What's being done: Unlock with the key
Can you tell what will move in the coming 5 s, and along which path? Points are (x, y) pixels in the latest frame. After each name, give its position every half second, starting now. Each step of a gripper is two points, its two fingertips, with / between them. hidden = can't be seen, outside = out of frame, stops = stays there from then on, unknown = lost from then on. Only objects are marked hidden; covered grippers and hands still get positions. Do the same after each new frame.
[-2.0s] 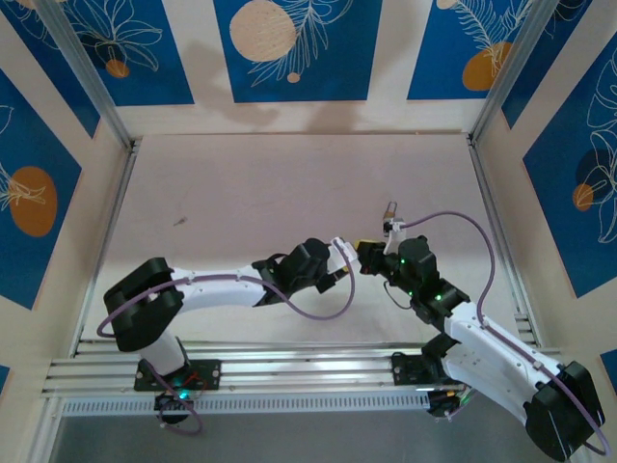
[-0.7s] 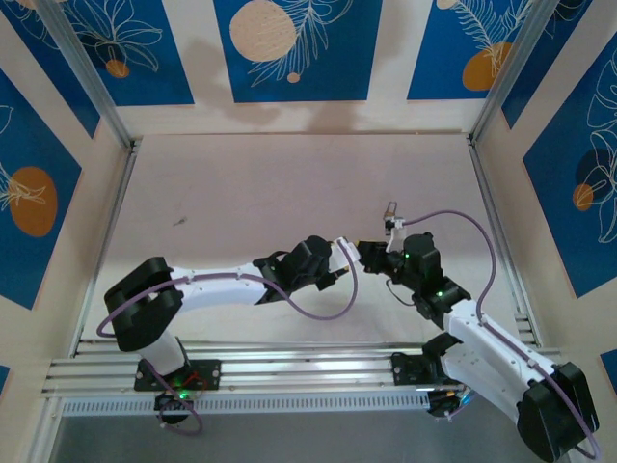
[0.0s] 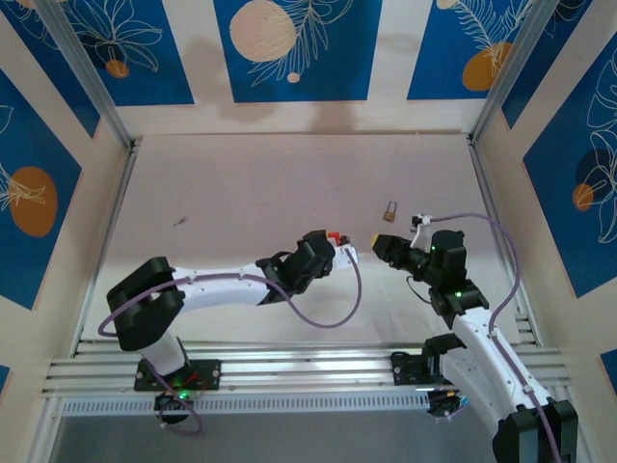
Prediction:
red padlock: (326, 237) (327, 242) (325, 247) (324, 248) (323, 249) (323, 250) (322, 250) (322, 250) (323, 249) (323, 247) (325, 244)
silver key: (344, 239) (344, 247) (343, 252) (342, 252) (341, 253) (341, 254) (340, 254) (340, 254) (341, 252) stops
robot's right gripper: (374, 237)/(382, 239) (362, 239)/(372, 242) (347, 244)/(359, 244) (340, 246)/(354, 245) (342, 247)/(357, 246) (342, 250)/(357, 249) (342, 251)/(357, 250) (341, 250)/(356, 250) (343, 245)/(356, 247) (343, 243)/(356, 245) (350, 229)/(363, 237)

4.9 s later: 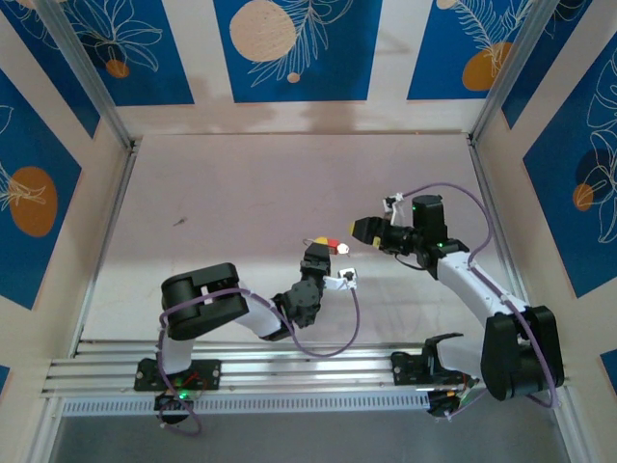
red padlock: (324, 245) (330, 241) (332, 242) (332, 241) (337, 236) (343, 232) (336, 236) (335, 241) stops
robot's left gripper: (324, 240)/(324, 247) (330, 237)/(330, 243) (331, 237)/(331, 243) (331, 237)/(331, 243) (326, 229)/(330, 246) (312, 213)/(318, 234) (320, 213)/(324, 232) (319, 230)/(321, 247) (324, 236)/(325, 243) (324, 243)/(324, 243) (323, 241)/(323, 241)
robot's right gripper: (349, 229)/(363, 235) (343, 234)/(351, 246) (338, 240)/(342, 247) (339, 240)/(341, 245) (346, 235)/(348, 240) (356, 231)/(358, 236) (346, 238)/(348, 242) (347, 241)/(350, 244) stops

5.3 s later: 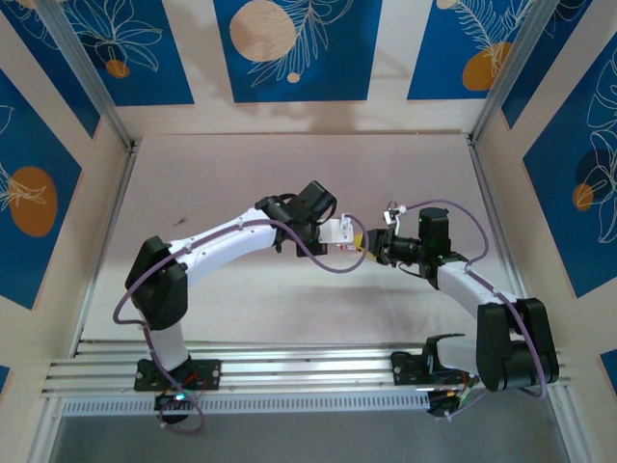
robot's left gripper: (322, 240)/(322, 240) (322, 237)/(322, 239) (303, 218)/(308, 239) (325, 236)/(327, 267) (345, 224)/(348, 251) (347, 228)/(348, 250) (348, 231)/(347, 248) (349, 230)/(348, 241) stops

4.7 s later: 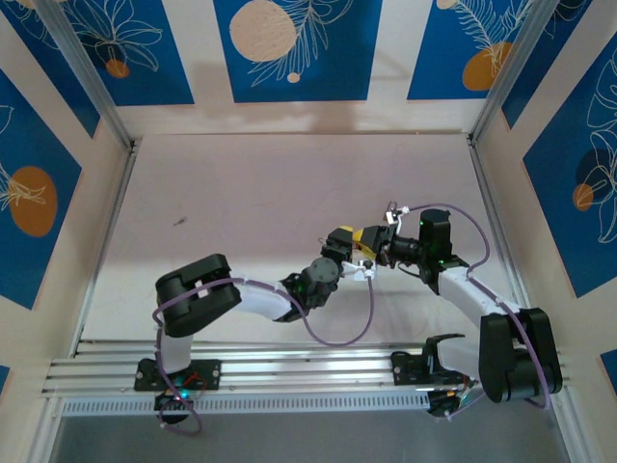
red padlock: (340, 241) (340, 239) (339, 237) (338, 236) hidden hidden hidden hidden hidden (313, 267) (317, 275)
silver key: hidden hidden hidden (358, 238) hidden hidden hidden hidden hidden hidden (338, 276)
robot's left gripper: (349, 229)/(349, 238) (350, 229)/(349, 238) (346, 226)/(345, 235) (342, 227)/(341, 236) (332, 241)/(332, 252) (330, 253)/(330, 265) (325, 246)/(326, 258) (325, 246)/(324, 258) (325, 245)/(325, 257) (317, 251)/(317, 263) (324, 262)/(325, 275)
robot's right gripper: (353, 238)/(356, 245) (354, 239)/(359, 247) (360, 237)/(365, 246) (371, 231)/(378, 240) (385, 230)/(393, 241) stops

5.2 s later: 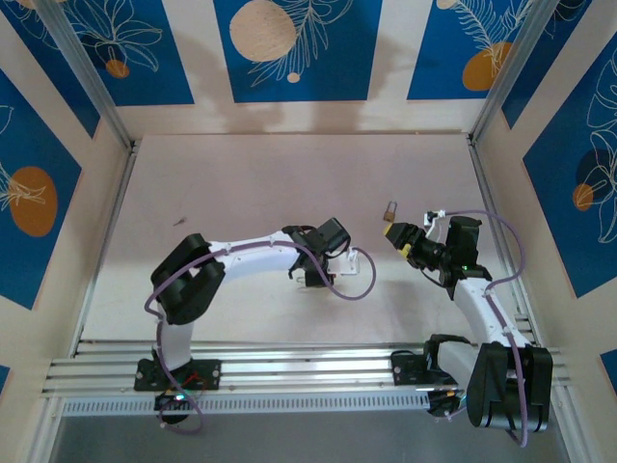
red padlock: (319, 279) (321, 281) (322, 280) (322, 278) (321, 276) (321, 274) (322, 273) (319, 270) (313, 262) (309, 257) (318, 240)
robot's left gripper: (325, 267)/(326, 279) (328, 269)/(329, 282) (327, 268)/(328, 280) (327, 259)/(328, 280) (323, 211)/(329, 246) (214, 170)/(247, 186) (190, 174)/(227, 180) (194, 178)/(231, 184) (196, 176)/(233, 182) stops
robot's right gripper: (385, 231)/(395, 243) (385, 231)/(395, 243) (385, 231)/(395, 243) (385, 231)/(395, 243) (369, 239)/(384, 249) (324, 268)/(345, 264) (324, 270)/(344, 262) (326, 273)/(347, 263) (320, 265)/(340, 256) (317, 258)/(336, 248) (326, 239)/(344, 231)

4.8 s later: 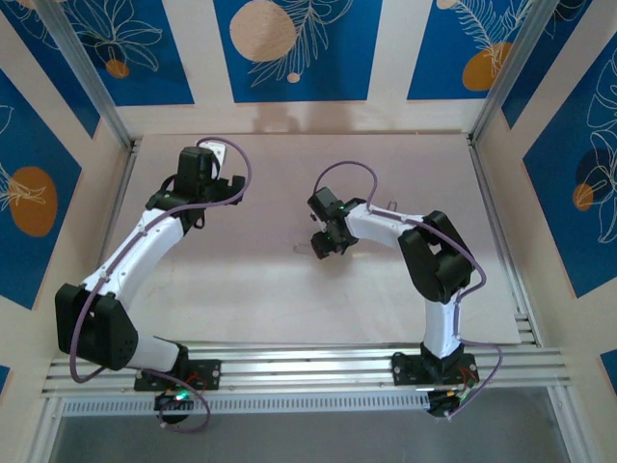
red padlock: (316, 248) (320, 229) (320, 228) (320, 228) (320, 228) (320, 228) (320, 228) (320, 228) (320, 228) (320, 228) hidden
brass padlock: (389, 212) hidden (389, 212) (389, 212) (392, 213) (391, 212) hidden hidden hidden (285, 275) (286, 275)
robot's right gripper: (324, 250)/(341, 241) (329, 228)/(348, 222) (379, 196)/(401, 199) (382, 211)/(400, 214) (387, 218)/(398, 220) (385, 218)/(393, 219) (366, 215)/(373, 214) (308, 256)/(315, 252) (292, 281)/(298, 276) (296, 280)/(308, 269) (292, 284)/(305, 272)

